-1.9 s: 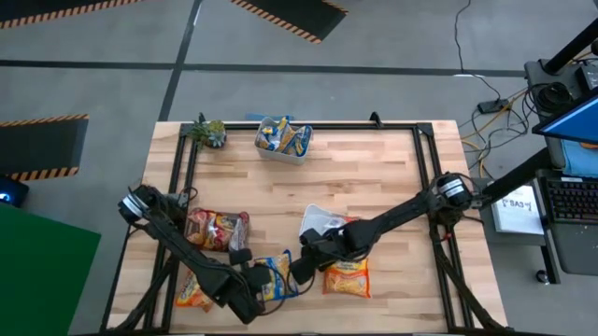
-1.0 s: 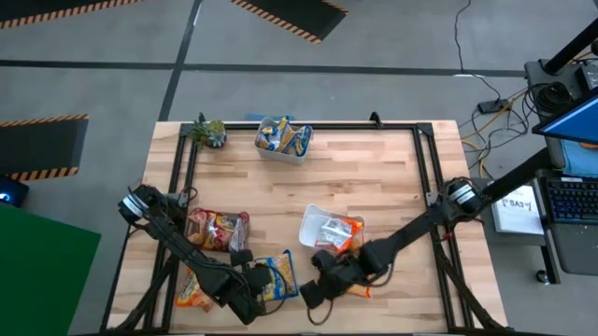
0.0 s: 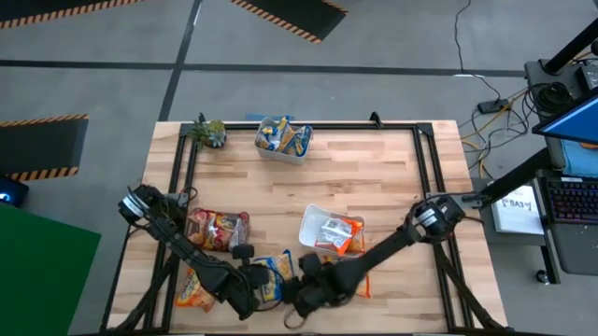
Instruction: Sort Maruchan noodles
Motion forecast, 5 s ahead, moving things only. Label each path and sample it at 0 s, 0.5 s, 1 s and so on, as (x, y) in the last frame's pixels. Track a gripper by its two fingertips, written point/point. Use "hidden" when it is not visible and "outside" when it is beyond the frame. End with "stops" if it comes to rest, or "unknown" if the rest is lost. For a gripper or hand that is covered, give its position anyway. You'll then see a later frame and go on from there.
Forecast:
blue noodle packet: (274, 277) (274, 278) (274, 279) (274, 272) (276, 237) (288, 161) (295, 139) stops
robot's left gripper: (260, 274)/(260, 274) (262, 274)/(262, 274) (264, 275)/(264, 275) (259, 268)/(259, 268) (254, 229)/(254, 229) (238, 186)/(238, 186) (230, 141)/(230, 141) (221, 119)/(221, 119) (224, 124)/(224, 124) (223, 124)/(223, 124) (229, 126)/(229, 126)
robot's right gripper: (292, 282)/(302, 278) (284, 275)/(294, 272) (276, 284)/(282, 282) (277, 282)/(277, 282) (278, 238)/(278, 238) (289, 165)/(289, 165) (297, 115)/(297, 115) (289, 129)/(289, 129) (287, 136)/(292, 135) (294, 118)/(296, 117) (291, 138)/(291, 138)

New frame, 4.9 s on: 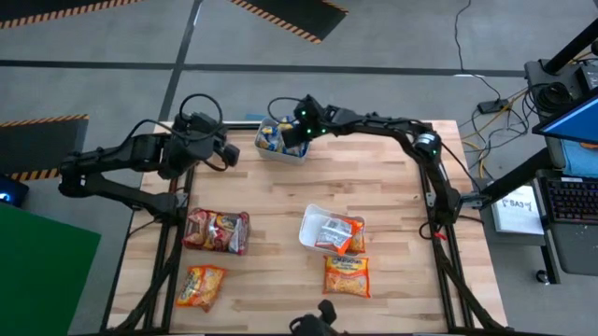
robot's left gripper: (227, 125)/(227, 125) (231, 129)/(231, 129) (231, 129)/(231, 129) (231, 129)/(231, 129) (231, 129)/(231, 129) (232, 131)/(232, 131) (236, 136)/(236, 136) (242, 176)/(242, 176) (240, 234)/(240, 234) (209, 295)/(212, 297) (205, 279)/(215, 286)
robot's right gripper: (291, 135)/(291, 135) (289, 132)/(289, 132) (294, 151)/(294, 151) (289, 136)/(289, 136) (302, 145)/(302, 145) (304, 132)/(304, 132) (301, 124)/(301, 124) (302, 136)/(302, 136) (317, 149)/(317, 149) (326, 164)/(326, 164) (328, 173)/(328, 173)

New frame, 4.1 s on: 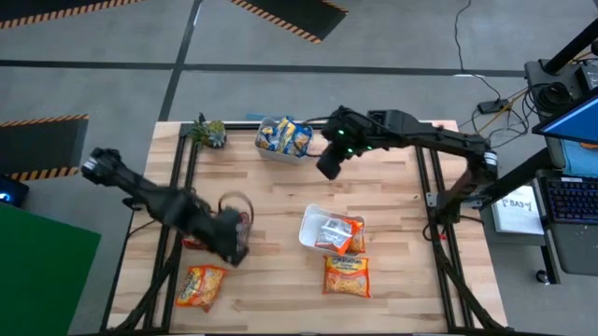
orange noodle packet: (200, 287) (201, 288) (201, 289) (205, 290) (239, 270) (273, 251) (303, 235) (325, 222) (322, 223) (318, 223) (315, 223)
robot's left gripper: (237, 250)/(237, 250) (208, 295)/(213, 299) (208, 281)/(217, 288) (218, 287)/(220, 288) (255, 274)/(255, 274) (279, 234)/(279, 234) (319, 216)/(319, 216) (330, 218)/(330, 218) (320, 217)/(320, 218) (318, 214)/(319, 214) (305, 212)/(308, 214)
robot's right gripper: (323, 153)/(323, 153) (325, 167)/(325, 167) (328, 174)/(328, 174) (328, 174)/(328, 174) (328, 182)/(328, 182) (337, 192)/(337, 192) (357, 195)/(357, 195) (358, 199)/(358, 199) stops

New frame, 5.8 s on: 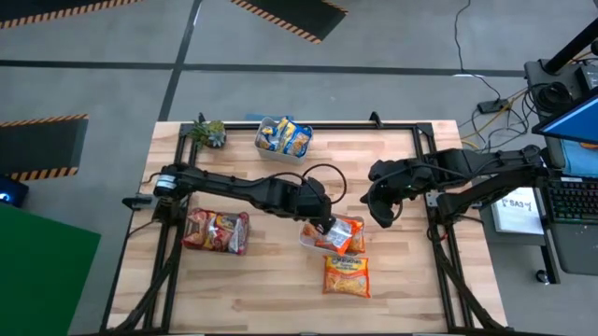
robot's left gripper: (313, 205)/(320, 211) (317, 212)/(325, 221) (309, 221)/(318, 229) (307, 226)/(317, 232) (310, 230)/(310, 230) (306, 232)/(306, 232) (305, 220)/(305, 220) (303, 198)/(304, 200) (297, 205)/(297, 208) (289, 240)/(289, 244) (284, 245)/(284, 248)
robot's right gripper: (361, 201)/(361, 201) (361, 201)/(361, 201) (361, 201)/(361, 201) (363, 204)/(363, 204) (363, 205)/(363, 205) (363, 205)/(363, 205) (361, 205)/(362, 205) (363, 228)/(363, 228) (373, 281)/(373, 281) (376, 284)/(376, 284) (362, 276)/(362, 276)

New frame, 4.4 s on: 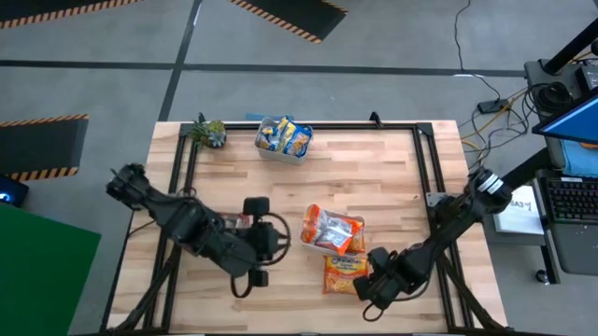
orange Maruchan noodle packet: (347, 276) (344, 277) (342, 278) (341, 278) (341, 278) (340, 279) (338, 276) (340, 281) (348, 277) (353, 244) (344, 220)
robot's left gripper: (290, 236)/(290, 239) (284, 243)/(284, 246) (294, 264)/(295, 267) (320, 277)/(320, 280) (327, 276)/(328, 279) (324, 277)/(325, 279) (325, 279)/(325, 281) (323, 285)/(324, 287) (319, 273)/(320, 275) (311, 239)/(311, 242) (304, 207)/(304, 210)
robot's right gripper: (375, 286)/(375, 286) (364, 274)/(364, 274) (362, 285)/(362, 285) (360, 285)/(367, 283) (357, 283)/(369, 278) (341, 288)/(349, 283) (335, 279)/(340, 276) (340, 279)/(340, 279) (348, 285)/(348, 285) (358, 239)/(358, 239) (344, 210)/(344, 210)

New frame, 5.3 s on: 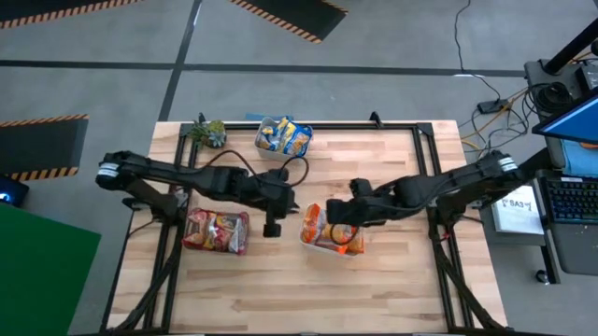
orange noodle packet: (313, 224) (313, 224) (312, 225) (311, 225) (307, 225) (305, 225) (305, 225) (299, 224) stops
orange Maruchan noodle packet: (338, 218) (338, 217) (331, 220) (325, 222) stops
white plastic bin with orange packets: (332, 231) (332, 231) (332, 231) (331, 231) (326, 231) (324, 231) (325, 231) (319, 231) stops
robot's left gripper: (298, 208)/(298, 211) (296, 216)/(296, 219) (299, 213)/(299, 216) (299, 213)/(299, 216) (299, 213)/(299, 215) (300, 210)/(300, 213) (303, 205)/(303, 208) (302, 201)/(302, 204) (294, 191)/(294, 194) (263, 170)/(263, 173) (261, 169)/(261, 171)
robot's right gripper: (337, 215)/(337, 215) (341, 215)/(341, 215) (343, 218)/(343, 218) (331, 221)/(331, 221) (324, 222)/(324, 222) (330, 223)/(330, 223) (323, 221)/(323, 221) (320, 221)/(320, 221) (327, 210)/(327, 210) (336, 186)/(336, 186) (348, 172)/(348, 172)

